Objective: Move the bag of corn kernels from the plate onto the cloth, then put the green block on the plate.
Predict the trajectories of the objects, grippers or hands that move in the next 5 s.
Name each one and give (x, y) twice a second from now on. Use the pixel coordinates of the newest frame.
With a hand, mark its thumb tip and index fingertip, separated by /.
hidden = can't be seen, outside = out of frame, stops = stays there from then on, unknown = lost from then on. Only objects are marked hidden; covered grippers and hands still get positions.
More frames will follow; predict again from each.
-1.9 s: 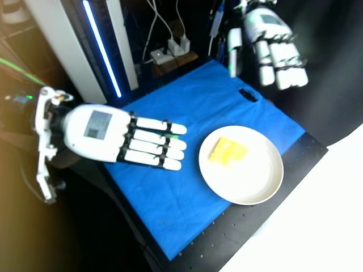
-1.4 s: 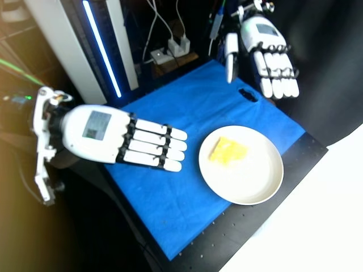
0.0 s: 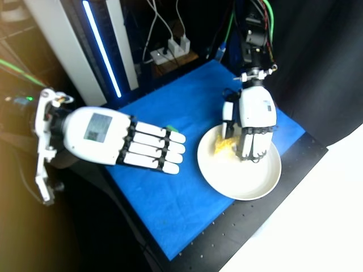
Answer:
bag of yellow corn kernels: (229, 146) (236, 121) (218, 91) (198, 79) (197, 100) stops
green block: (171, 135) (171, 135) (171, 135) (171, 135) (171, 135) hidden hidden (159, 108) (159, 109) hidden hidden
left robot hand: (141, 137)/(184, 139) (142, 136)/(186, 139) (141, 138)/(184, 141) (139, 138)/(181, 141) (139, 137)/(181, 140) (154, 135)/(190, 136) (160, 132)/(183, 138) (163, 128)/(179, 134) (169, 120)/(186, 122) (214, 116)/(230, 117) (238, 129)/(252, 130)
right robot hand: (225, 138)/(242, 156) (233, 111)/(250, 129) (216, 79)/(225, 97) (196, 71)/(202, 90) (181, 67)/(212, 94) (209, 65)/(251, 74) (220, 65)/(265, 68) (223, 64)/(268, 67) (224, 63)/(269, 66) (225, 66)/(269, 68) (225, 69)/(268, 74)

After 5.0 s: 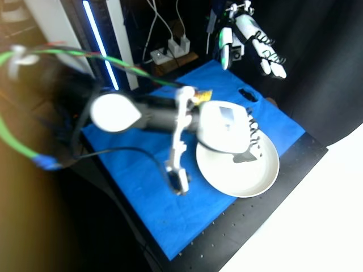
green block: hidden hidden (159, 109) hidden (159, 109) (159, 109) (154, 113) (146, 121) (147, 110) (158, 102) (188, 123)
left robot hand: (238, 129)/(252, 130) (228, 130)/(259, 128) (218, 131)/(265, 127) (166, 113)/(213, 108) (144, 107)/(178, 101) (147, 107)/(180, 96) (150, 111)/(170, 105) (143, 117)/(158, 113) (144, 108)/(161, 103) (153, 101)/(172, 96) (181, 113)/(209, 105)
right robot hand: (225, 69)/(268, 74) (224, 69)/(267, 75) (223, 70)/(265, 75) (226, 64)/(270, 66) (234, 60)/(280, 60) (237, 59)/(283, 57) (238, 58)/(284, 57) (238, 59)/(284, 57) (237, 59)/(284, 57) (237, 60)/(282, 59) (235, 62)/(280, 62)

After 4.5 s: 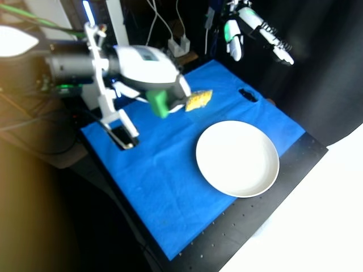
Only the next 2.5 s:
green block: (158, 102) (188, 123) (218, 143) (248, 164) stops
left robot hand: (153, 101)/(172, 96) (181, 113)/(209, 105) (209, 124)/(245, 114) (237, 135)/(282, 122) (184, 127)/(233, 119) (132, 119)/(185, 116)
right robot hand: (237, 60)/(282, 59) (235, 62)/(280, 62) (233, 64)/(278, 65) (231, 66)/(276, 69) (233, 62)/(280, 62) (235, 59)/(283, 55)

